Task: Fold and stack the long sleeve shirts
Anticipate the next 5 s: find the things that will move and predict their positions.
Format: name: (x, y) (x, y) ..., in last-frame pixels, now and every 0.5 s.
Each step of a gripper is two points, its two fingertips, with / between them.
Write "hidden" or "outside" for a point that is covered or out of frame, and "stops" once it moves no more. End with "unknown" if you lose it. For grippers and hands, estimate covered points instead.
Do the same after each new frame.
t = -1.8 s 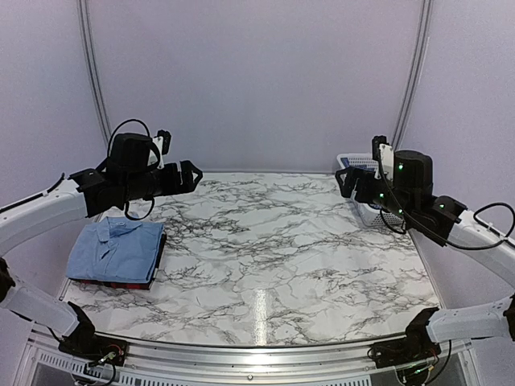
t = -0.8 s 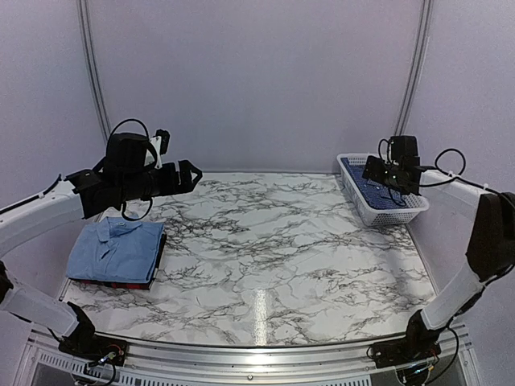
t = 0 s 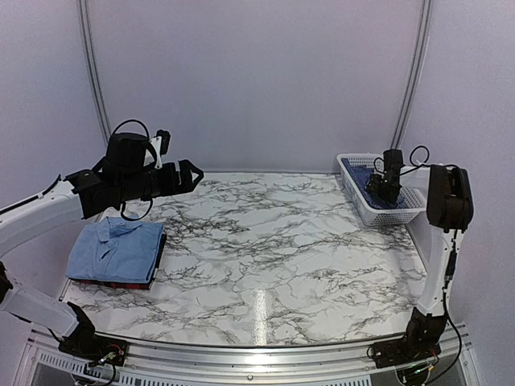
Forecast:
dark blue checked shirt: (372, 187) (371, 185) (363, 164) (331, 165) (293, 212) (278, 240) (277, 239) (273, 235) (269, 231) stops
robot's left gripper: (175, 180)/(202, 174) (175, 180)/(202, 174) (175, 180)/(202, 174) (174, 180)/(202, 173) (173, 180)/(200, 173) (199, 208)/(226, 204) (228, 250)/(256, 249) (238, 257)/(248, 256) (230, 232)/(230, 232) (218, 212)/(232, 207) (208, 204)/(228, 198)
robot's right gripper: (371, 189)/(387, 197) (380, 187)/(380, 187) (376, 125)/(376, 125) (332, 110)/(332, 110) (240, 216)/(253, 209) (268, 204)/(293, 196) (306, 243)/(325, 239) (306, 242)/(310, 241) (285, 249)/(285, 249) (236, 258)/(250, 251) (265, 226)/(286, 221)

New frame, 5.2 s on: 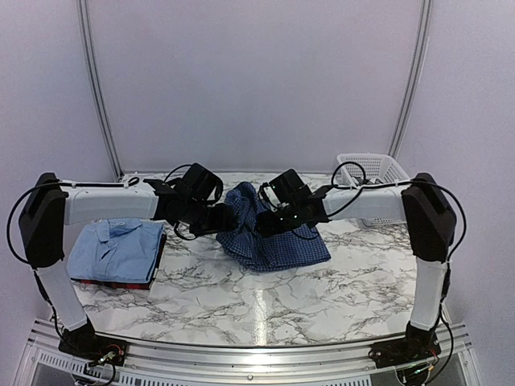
dark blue checked shirt: (268, 231) (268, 231) (258, 232) (251, 234) (252, 236) (252, 235) (253, 236) (260, 246) (266, 251) stops
robot's left gripper: (216, 228)/(236, 225) (227, 239)/(227, 239) (209, 189)/(209, 188) (225, 178)/(241, 172) (209, 194)/(221, 191) (220, 217)/(228, 214) (214, 186)/(222, 183) (220, 188)/(231, 181) (214, 203)/(229, 199) (208, 258)/(225, 256) (229, 297)/(244, 298)
robot's right gripper: (257, 229)/(276, 223) (274, 224)/(274, 224) (316, 238)/(316, 238) (277, 266)/(299, 261) (247, 224)/(268, 216) (253, 228)/(263, 223) (296, 225)/(297, 225) (337, 278)/(338, 278) (334, 263)/(358, 263) (319, 270)/(343, 266) (332, 284)/(341, 284)

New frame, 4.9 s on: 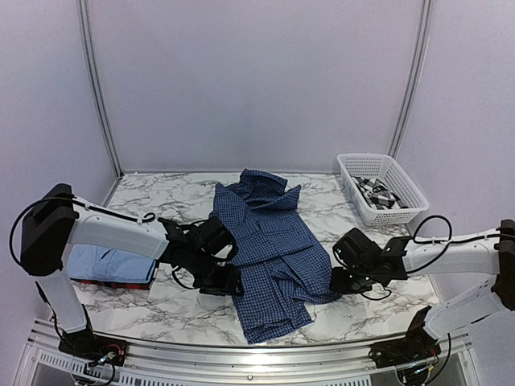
dark blue checked shirt: (267, 253) (266, 253) (260, 254) (259, 255) (258, 265) (257, 271) stops
robot's left gripper: (226, 294)/(242, 295) (243, 301)/(243, 301) (225, 301)/(225, 301) (223, 302)/(223, 302) (211, 310)/(211, 310) (199, 280)/(212, 282) (216, 230)/(230, 232) (232, 233)/(248, 238) (237, 238)/(250, 242) (242, 245)/(245, 246) (237, 237)/(243, 238)
robot's right gripper: (331, 286)/(342, 285) (348, 272)/(348, 272) (322, 292)/(337, 291) (321, 304)/(325, 303) (329, 317)/(329, 317) (327, 308)/(346, 303) (297, 255)/(314, 252) (274, 233)/(288, 231) (271, 234)/(285, 231) (269, 237)/(286, 233) (267, 240)/(286, 235)

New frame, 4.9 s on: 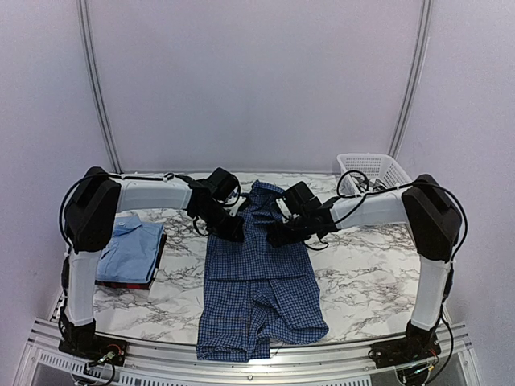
robot's left gripper: (240, 240)/(243, 240) (216, 237)/(230, 240) (218, 241)/(228, 242) (224, 238)/(224, 238) (221, 227)/(221, 227) (216, 234)/(218, 234) (213, 237)/(222, 238) (213, 241)/(222, 243) (215, 241)/(220, 243) (218, 239)/(218, 239) (202, 180)/(202, 180)
robot's right gripper: (268, 240)/(287, 235) (268, 247)/(285, 242) (268, 247)/(285, 242) (267, 247)/(285, 242) (261, 249)/(275, 244) (265, 247)/(270, 246) (266, 247)/(267, 247) (267, 247)/(268, 247) (268, 247)/(268, 246) (268, 246)/(268, 246) (287, 210)/(287, 210)

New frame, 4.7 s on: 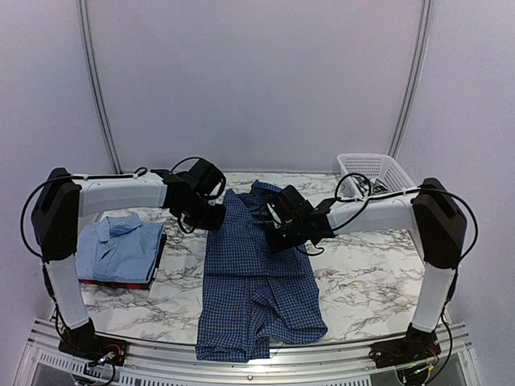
dark blue checked shirt: (257, 270) (254, 256) (250, 242) (252, 238) (253, 242) (252, 249) (252, 249) (252, 249) (253, 249) (254, 250) (257, 253)
robot's left gripper: (217, 224)/(217, 224) (168, 120)/(168, 120) (116, 101)/(116, 101) (101, 107)/(101, 107) (126, 133)/(126, 133) (159, 159)/(176, 155) (184, 204)/(202, 202) (199, 269)/(216, 274) (200, 284)/(221, 291) (199, 288)/(219, 294) (206, 294)/(224, 301)
robot's right gripper: (272, 242)/(272, 242) (323, 153)/(323, 153) (388, 118)/(388, 118) (402, 114)/(402, 114) (359, 125)/(359, 125) (307, 164)/(321, 161) (273, 226)/(291, 218) (271, 291)/(296, 274) (292, 299)/(320, 282) (341, 297)/(373, 291) (353, 289)/(380, 296)

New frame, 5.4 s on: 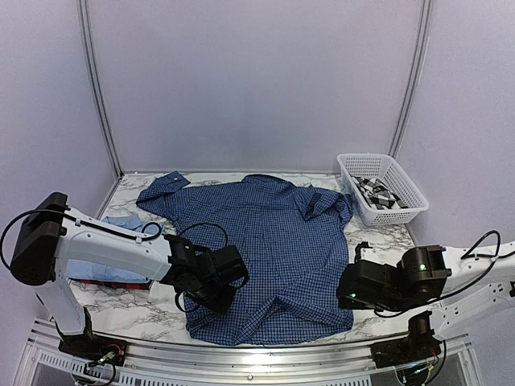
robot's left gripper: (216, 300)/(229, 305) (214, 294)/(214, 294) (166, 289)/(166, 289) (154, 296)/(154, 296) (150, 296)/(150, 296) (145, 299)/(153, 300) (136, 264)/(149, 263) (133, 192)/(145, 188) (143, 187)/(153, 182) (150, 196)/(156, 192) (153, 190)/(153, 190)
robot's right gripper: (337, 291)/(361, 291) (339, 304)/(354, 304) (341, 311)/(341, 311) (365, 301)/(365, 301) (373, 290)/(377, 291) (338, 281)/(354, 281) (247, 263)/(264, 261) (203, 264)/(218, 260) (201, 260)/(216, 255) (180, 270)/(195, 265) (153, 289)/(168, 283)

